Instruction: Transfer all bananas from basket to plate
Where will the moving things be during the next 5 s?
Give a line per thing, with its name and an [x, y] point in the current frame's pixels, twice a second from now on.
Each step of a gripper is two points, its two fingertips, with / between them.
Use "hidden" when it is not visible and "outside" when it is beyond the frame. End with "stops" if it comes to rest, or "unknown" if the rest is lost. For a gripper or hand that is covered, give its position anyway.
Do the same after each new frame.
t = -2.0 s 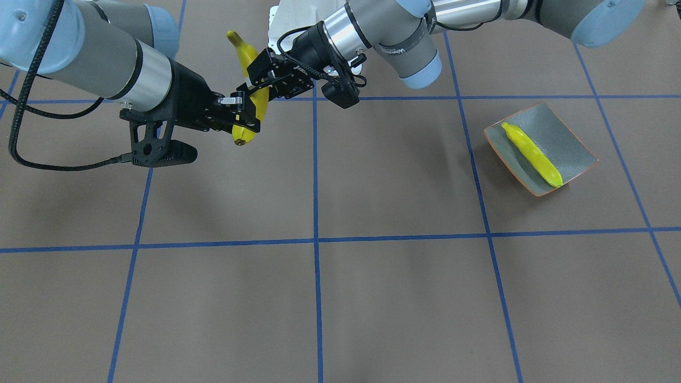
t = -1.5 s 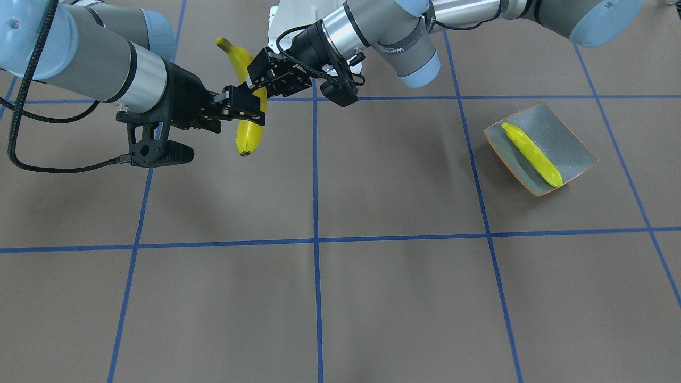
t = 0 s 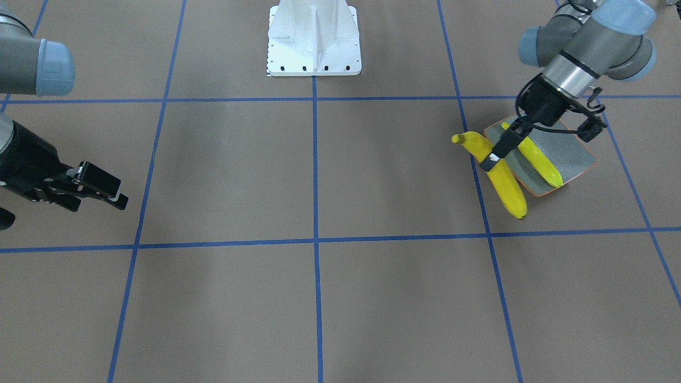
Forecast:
yellow banana: [497, 172] [530, 165] [562, 157] [559, 148] [553, 145] [549, 144] stops
robot's left gripper: [504, 162]/[501, 167] [552, 144]/[551, 151] [555, 147]/[554, 155] [544, 142]/[541, 149] [546, 130]/[544, 138] [551, 123]/[545, 139] [580, 145]/[569, 158] [587, 184]/[562, 199] [581, 196]/[553, 210] [576, 203]/[549, 218] [575, 205]/[547, 220]
robot's right gripper: [123, 206]/[78, 208] [73, 223]/[23, 227] [62, 223]/[10, 229] [61, 224]/[10, 229] [61, 224]/[9, 229] [59, 225]/[8, 230] [20, 229]/outside outside outside outside outside

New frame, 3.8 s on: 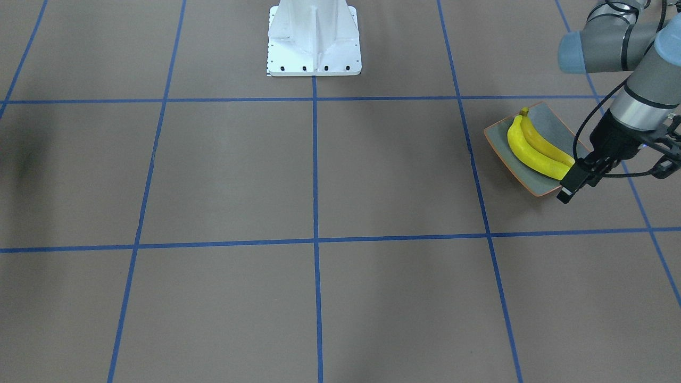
robot's left gripper: [583, 194]/[556, 208] [578, 201]/[550, 216] [575, 204]/[547, 219] [574, 206]/[546, 221] [572, 208]/[544, 222] stops

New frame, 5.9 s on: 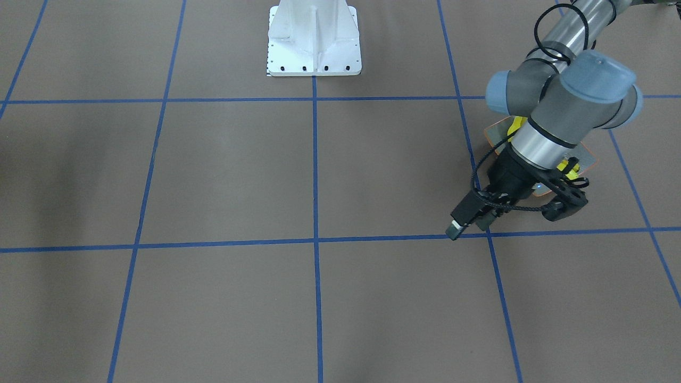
yellow banana: hidden [112, 178] [161, 165] [215, 150] [247, 140] [267, 133] stops
robot's left gripper: [485, 229]/[457, 237] [371, 193]/[345, 192] [312, 147]/[289, 138] [295, 133]/[274, 123] [293, 134]/[271, 123] [294, 138]/[272, 129] [289, 134]/[267, 125] [285, 132]/[262, 123] [279, 132]/[257, 124] [274, 132]/[257, 126] [269, 130]/[258, 127]
robot's right gripper: outside [89, 219]/[70, 221] [163, 204]/[145, 205] [214, 186]/[196, 188] [261, 176]/[242, 177] [275, 165]/[257, 166] stops

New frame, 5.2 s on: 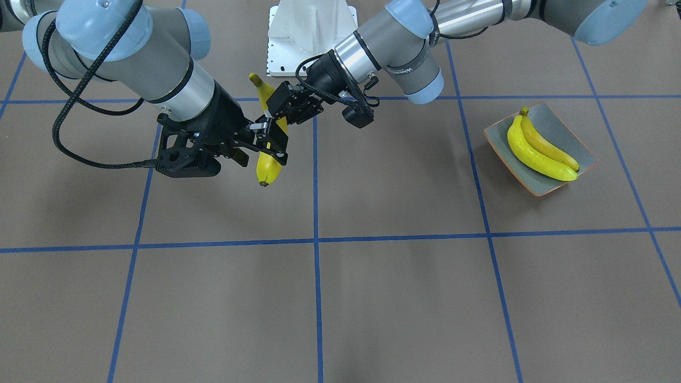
yellow banana: [270, 130] [305, 141] [339, 153] [426, 157] [497, 162] [534, 171] [541, 170] [540, 168] [539, 165] [537, 162] [536, 160]
robot's left gripper: [270, 130]/[259, 126] [274, 133]/[263, 130] [321, 148]/[312, 146] [425, 149]/[418, 153] [499, 150]/[496, 157] [520, 160]/[519, 169] [523, 164]/[521, 173] [524, 157]/[521, 166] [522, 152]/[519, 161] [522, 148]/[518, 160] [529, 130]/[521, 149]
robot's right gripper: [279, 162]/[252, 164] [284, 159]/[242, 161] [248, 171]/[205, 172] [205, 193]/[163, 192] [198, 203]/[156, 200] stops

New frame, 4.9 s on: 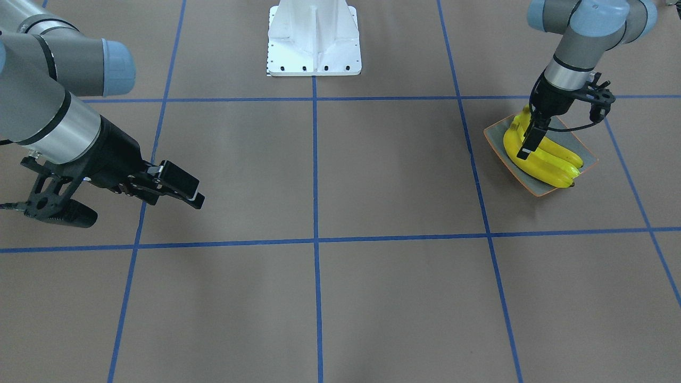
robot's left gripper: [529, 131]/[522, 151] [537, 139]/[527, 157] [518, 172]/[502, 194] [504, 189]/[486, 212] [490, 197]/[470, 221] [482, 199]/[462, 223] [478, 200]/[457, 223] stops
robot's right gripper: [200, 203]/[159, 201] [180, 208]/[138, 205] [64, 228]/[20, 228] outside outside outside outside outside outside outside outside

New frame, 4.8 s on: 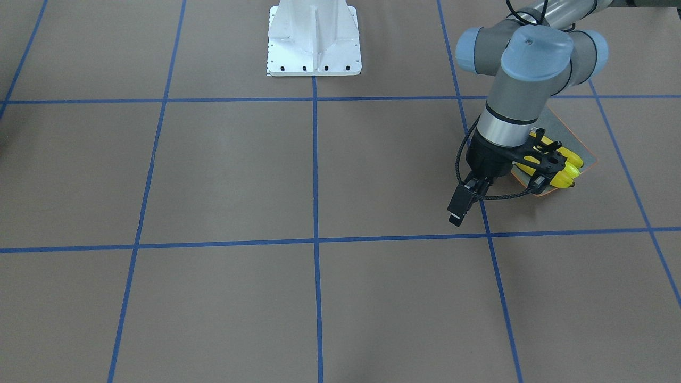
robot's left gripper: [476, 199]/[454, 222] [476, 199]/[454, 221] [476, 199]/[454, 221] [477, 199]/[455, 221] [477, 199]/[455, 222] [477, 199]/[455, 222] [477, 199]/[455, 221] [476, 199]/[454, 221] [476, 201]/[454, 224] [458, 207]/[434, 226] [393, 200]/[364, 213]

